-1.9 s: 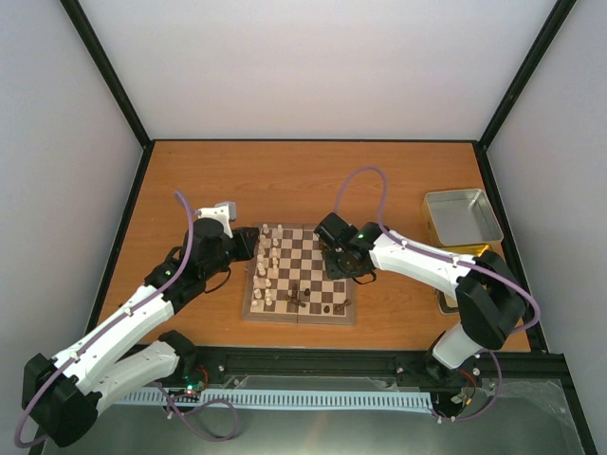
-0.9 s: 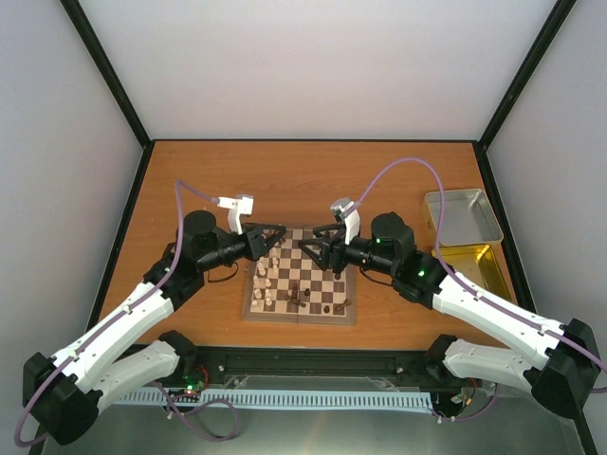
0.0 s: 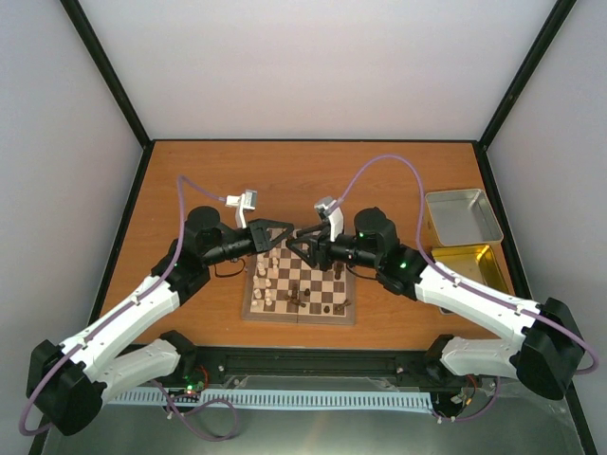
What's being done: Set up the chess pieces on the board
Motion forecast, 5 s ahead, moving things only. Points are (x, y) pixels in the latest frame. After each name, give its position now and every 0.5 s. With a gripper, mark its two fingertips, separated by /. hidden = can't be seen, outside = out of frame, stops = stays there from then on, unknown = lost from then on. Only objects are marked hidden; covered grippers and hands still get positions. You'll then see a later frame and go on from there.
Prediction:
dark rook: (290, 239) (291, 237) (296, 233) (297, 242) (298, 250) (296, 249) (311, 265) hidden hidden hidden hidden
robot's left gripper: (291, 228)/(292, 227) (290, 227)/(292, 226) (284, 232)/(294, 228) (291, 242)/(297, 241) (295, 248)/(298, 247) (293, 243)/(295, 243) (306, 256)/(308, 257) (325, 295)/(328, 298) (330, 291)/(333, 294) (330, 286)/(334, 289) (326, 283)/(330, 286)
robot's right gripper: (287, 244)/(296, 235) (287, 237)/(290, 234) (295, 238)/(299, 235) (298, 251)/(301, 247) (296, 255)/(299, 251) (302, 251)/(317, 237) (348, 233)/(371, 236) (362, 250)/(384, 256) (357, 260)/(378, 265) (341, 297)/(355, 301) (336, 299)/(345, 303)

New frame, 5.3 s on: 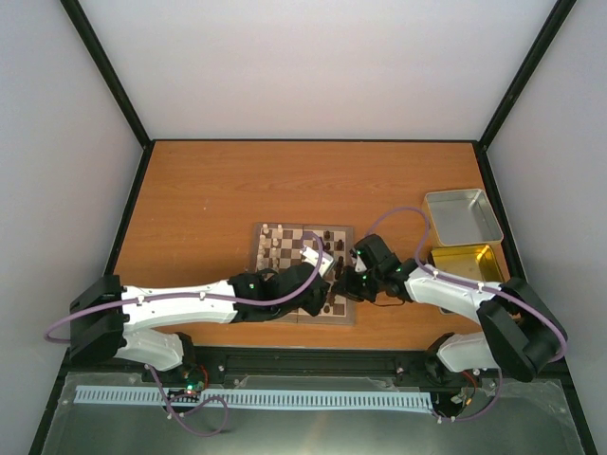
dark bishop: (332, 298) hidden hidden hidden hidden hidden hidden (348, 257) stops
robot's left gripper: (325, 283)/(328, 286) (314, 278)/(318, 280) (300, 272)/(304, 273) (335, 284)/(338, 286) (345, 301)/(348, 304) (340, 304)/(343, 307) (337, 287)/(352, 302) (315, 262)/(337, 274) (327, 254)/(345, 263) (339, 249)/(350, 253) (341, 252)/(346, 254)
robot's right gripper: (333, 290)/(337, 291) (333, 292)/(345, 293) (340, 288)/(345, 288) (368, 279)/(373, 280) (386, 285)/(390, 287) (383, 285)/(388, 287) (379, 279)/(383, 282) (354, 253)/(357, 256) (349, 248)/(350, 253) stops

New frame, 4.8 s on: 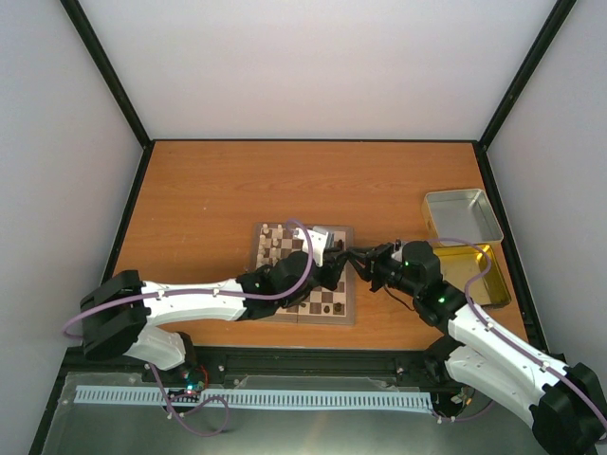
robot's left gripper: (340, 250)/(348, 253) (337, 252)/(346, 255) (343, 258)/(348, 260) (343, 256)/(350, 259) (344, 254)/(352, 258) (345, 257)/(349, 259) (339, 266)/(342, 268) (342, 273)/(346, 276) (336, 290)/(339, 292) stops
robot's right gripper: (349, 249)/(348, 253) (350, 249)/(350, 254) (350, 248)/(350, 253) (350, 249)/(350, 254) (350, 251)/(349, 255) (350, 251)/(350, 256) (359, 247)/(364, 265) (392, 255)/(407, 271) (406, 258)/(424, 273) (412, 258)/(431, 273) (414, 257)/(432, 273)

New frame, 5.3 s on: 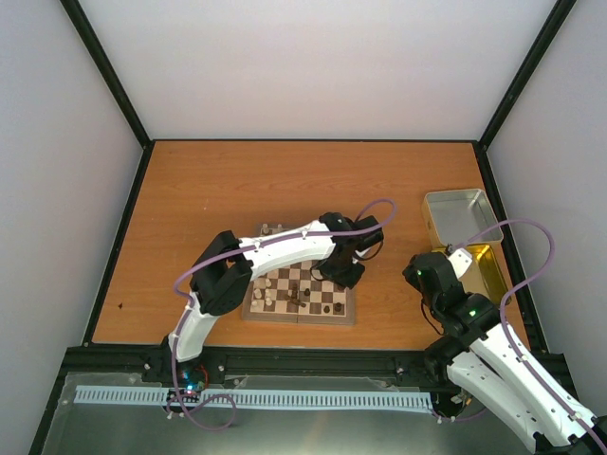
slender dark chess piece: hidden hidden hidden (322, 247) (322, 247) (322, 248) (322, 251) (313, 256) hidden (309, 218) (304, 211)
robot's left gripper: (339, 283)/(344, 285) (338, 277)/(351, 284) (315, 266)/(330, 272) (296, 268)/(313, 273) (309, 237)/(322, 238) (311, 236)/(322, 237) (312, 240)/(321, 241) (313, 243)/(316, 243) (308, 241)/(311, 241) (308, 208)/(311, 208) (292, 185)/(294, 184)
robot's right gripper: (415, 257)/(434, 273) (414, 257)/(433, 272) (407, 254)/(426, 269) (391, 255)/(410, 267) (387, 255)/(407, 265) (388, 255)/(407, 265) (389, 255)/(408, 266) (389, 255)/(408, 266) (358, 250)/(375, 254) (323, 243)/(335, 238) (315, 224)/(319, 219)

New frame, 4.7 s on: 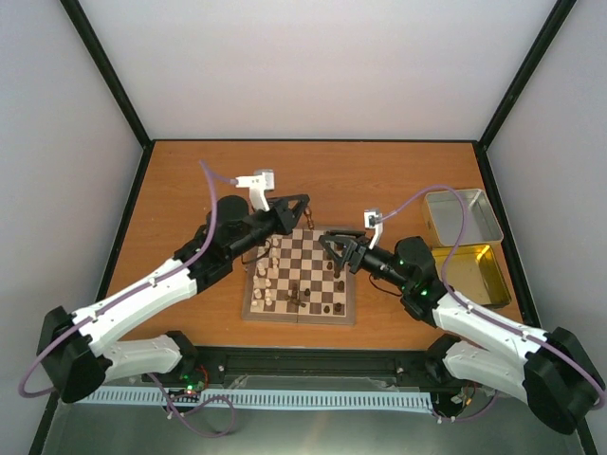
slender dark chess piece: (309, 218) (301, 207) (299, 204) (299, 204) (280, 208) (260, 212) hidden hidden hidden hidden hidden
robot's left gripper: (304, 197)/(306, 197) (292, 185)/(293, 184) (291, 185)/(293, 184) (291, 185)/(292, 184) (288, 187)/(289, 186) (255, 199)/(258, 198) (244, 208)/(247, 208) (243, 210)/(246, 210) (242, 210)/(245, 210) (241, 210)/(244, 210) (234, 208)/(238, 208)
robot's right gripper: (320, 238)/(330, 233) (309, 217)/(312, 211) (303, 212)/(305, 208) (304, 214)/(305, 213) (312, 216)/(313, 215) (336, 262)/(340, 262) (350, 296)/(354, 295) (346, 292)/(349, 291) (336, 260)/(340, 259) (346, 248)/(349, 247) (345, 254)/(348, 253)

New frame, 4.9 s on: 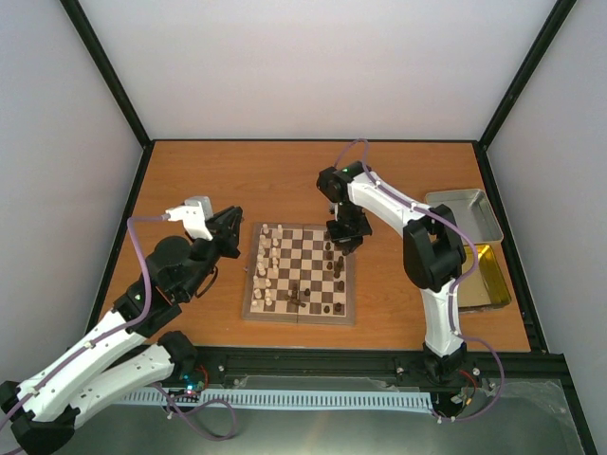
slender dark chess piece: hidden hidden hidden hidden hidden (271, 222) (298, 215) (302, 216) (303, 215) (305, 217) (309, 223)
robot's left gripper: (235, 208)/(238, 208) (232, 207)/(235, 208) (231, 208)/(235, 208) (231, 208)/(234, 208) (232, 209)/(235, 209) (256, 213)/(259, 213) (299, 202)/(301, 202) (302, 205)/(305, 204) (305, 205)/(307, 204) (300, 210)/(309, 206) (289, 208)/(302, 205)
robot's right gripper: (346, 253)/(349, 253) (341, 254)/(344, 253) (341, 255)/(346, 254) (339, 253)/(346, 252) (333, 248)/(346, 246) (325, 230)/(344, 230) (316, 215)/(328, 212) (307, 222)/(313, 217) (301, 218)/(303, 216) (302, 219)/(305, 216) (308, 231)/(310, 227)

